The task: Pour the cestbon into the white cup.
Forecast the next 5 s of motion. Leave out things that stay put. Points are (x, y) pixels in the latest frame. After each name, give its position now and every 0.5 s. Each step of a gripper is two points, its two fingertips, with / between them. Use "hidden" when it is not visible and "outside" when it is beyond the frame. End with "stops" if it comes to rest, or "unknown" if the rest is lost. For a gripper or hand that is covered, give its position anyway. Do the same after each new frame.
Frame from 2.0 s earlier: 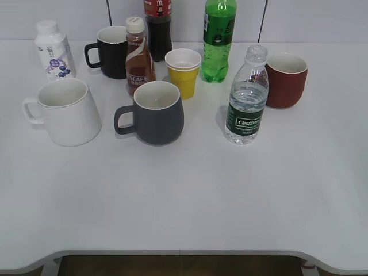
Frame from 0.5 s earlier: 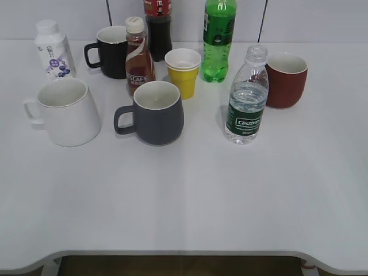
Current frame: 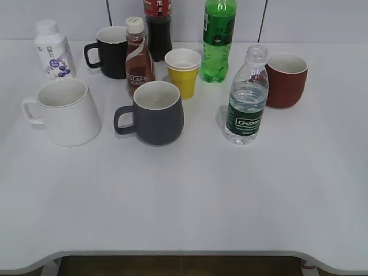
white mug: (66, 112) (66, 112) (66, 112) (66, 112) (66, 111) (66, 110) (63, 103) (60, 93) (62, 92) stops
robot's left gripper: outside outside (9, 116)/(22, 118) (15, 127)/(33, 128) (17, 116)/(35, 117) (26, 101)/(38, 102) (33, 97)/(35, 98) (24, 70)/(26, 70) (30, 68)/(32, 68) stops

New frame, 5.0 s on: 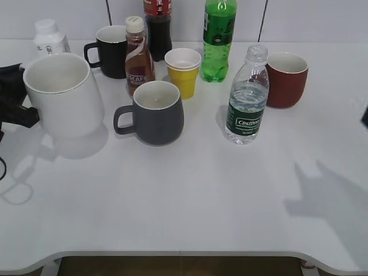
white mug: (63, 95) (64, 96) (79, 109) (112, 138) (145, 152) (144, 149) (146, 146) (149, 148) (150, 147) (134, 124) (84, 58)
Cestbon water bottle: (248, 99) (248, 99) (241, 96) (225, 87) (190, 81) (189, 72) (189, 68) (190, 64) (191, 62) (201, 66) (237, 51)
robot's left gripper: (32, 69)/(34, 70) (35, 70)/(38, 71) (37, 73)/(39, 74) (86, 94)/(87, 95) (122, 111)/(124, 113) (118, 114)/(120, 116) (116, 113)/(118, 114) (123, 115)/(125, 117) (122, 112)/(124, 113) (108, 95)/(110, 96) (45, 26)/(47, 27)
robot's right gripper: outside (292, 114)/(330, 100) (229, 113)/(260, 106) (215, 112)/(236, 100) (196, 96)/(204, 65) (204, 75)/(206, 42) (207, 63)/(204, 30) (209, 59)/(203, 27) (211, 52)/(205, 20) (198, 82)/(214, 54) (219, 69)/(243, 59)

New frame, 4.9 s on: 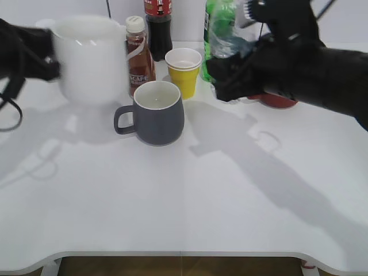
white mug: (89, 60) (75, 68) (82, 96) (83, 108) (83, 111) stops
Cestbon water bottle: (230, 46) (256, 65) (259, 68) (259, 71) (256, 76) (252, 89) (248, 99) stops
robot's left gripper: (55, 35)/(57, 36) (50, 63)/(52, 63) (57, 83)/(59, 84) (54, 94)/(57, 95) (47, 99)/(58, 102) (35, 112)/(47, 115) (15, 86)/(29, 90) outside outside stops
robot's right gripper: (212, 66)/(237, 54) (237, 87)/(260, 80) (237, 87)/(260, 80) (237, 87)/(260, 80) (237, 87)/(260, 80) (234, 106)/(256, 101) (232, 90)/(264, 80) (304, 59)/(349, 40) outside outside outside

